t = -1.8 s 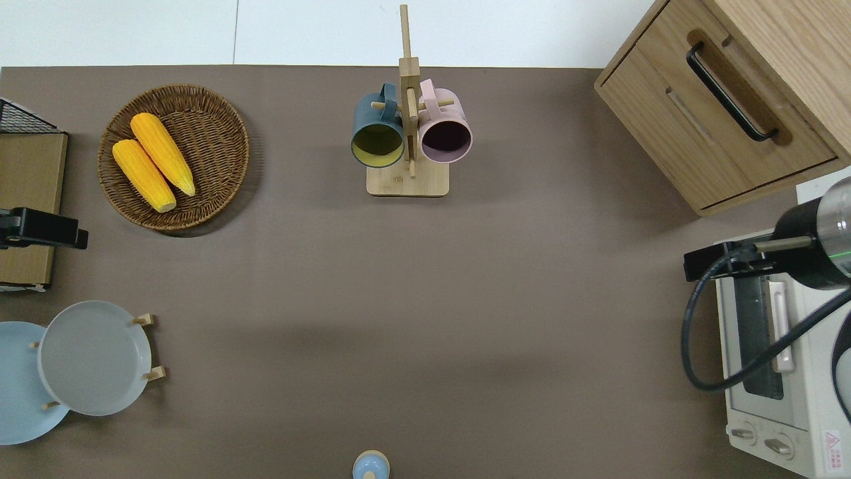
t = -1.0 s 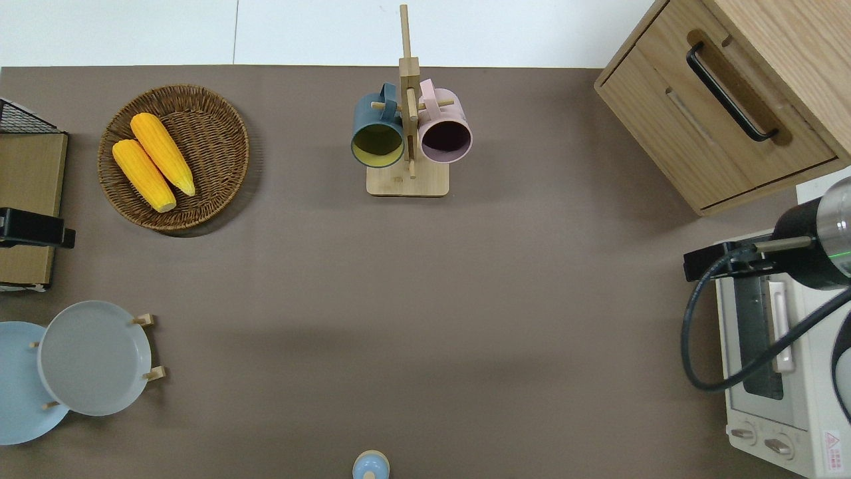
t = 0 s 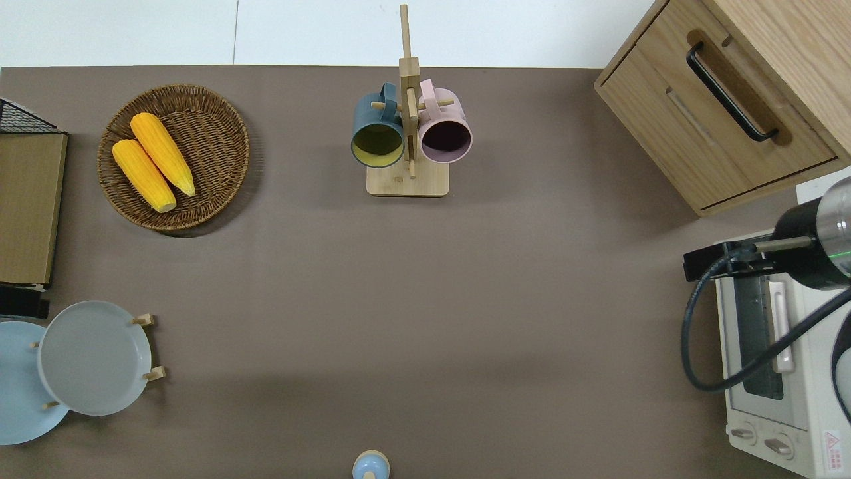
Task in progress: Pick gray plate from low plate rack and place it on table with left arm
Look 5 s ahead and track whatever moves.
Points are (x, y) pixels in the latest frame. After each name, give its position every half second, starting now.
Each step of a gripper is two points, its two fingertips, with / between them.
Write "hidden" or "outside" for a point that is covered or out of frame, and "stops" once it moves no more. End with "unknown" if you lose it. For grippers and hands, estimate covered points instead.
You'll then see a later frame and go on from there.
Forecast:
gray plate: (94, 358) (94, 358) (94, 358) (94, 358) (94, 358) (94, 358) (94, 358) (94, 358) (93, 358) (58, 360) (65, 365)
left gripper: (47, 309)/(47, 310) (43, 318)/(43, 320) (47, 340)/(47, 341) (64, 353)/(64, 355) (74, 358)/(74, 359) (89, 362)/(86, 361) (89, 364)/(86, 363) (80, 366)/(79, 365) (77, 366)/(76, 366) (38, 368)/(36, 368) (40, 372)/(39, 372)

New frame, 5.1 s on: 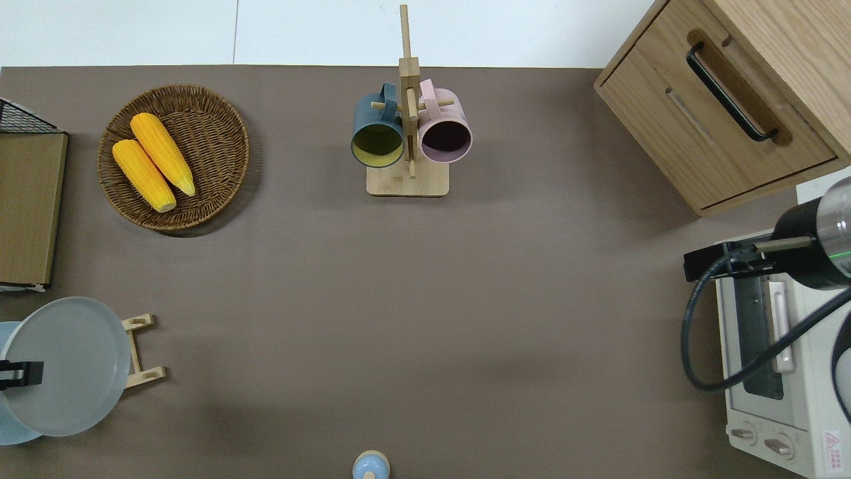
gray plate: (66, 366) (127, 373) (170, 379) (193, 381) (224, 383) (236, 382) (240, 380) (244, 375) (250, 367) stops
left gripper: (41, 373)/(40, 373) (102, 379)/(100, 378) (145, 384)/(143, 383) (169, 383)/(166, 382) (201, 383)/(198, 382) (214, 382)/(212, 380) (222, 380)/(216, 377) (222, 372)/(214, 367) (203, 349)/(201, 347) (164, 335)/(161, 334) (124, 321)/(122, 321)

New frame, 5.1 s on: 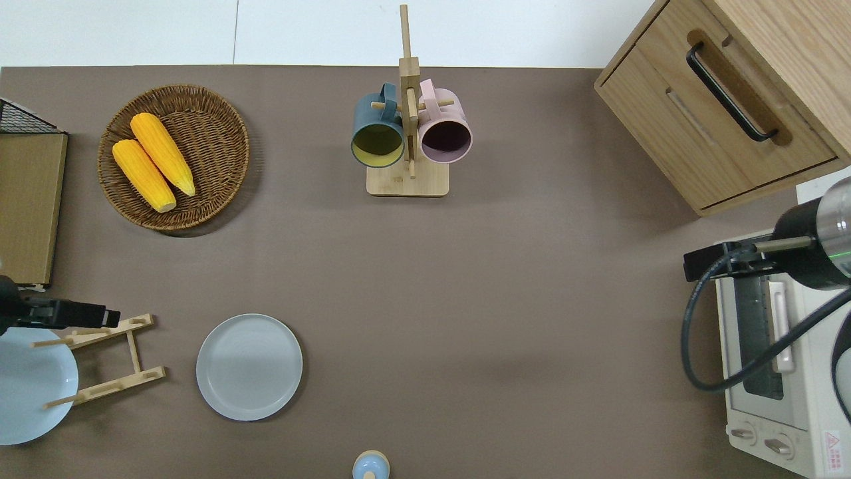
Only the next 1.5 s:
left gripper: (118, 319)/(117, 319) (25, 312)/(25, 314) (30, 317)/(30, 319) (49, 318)/(49, 319)

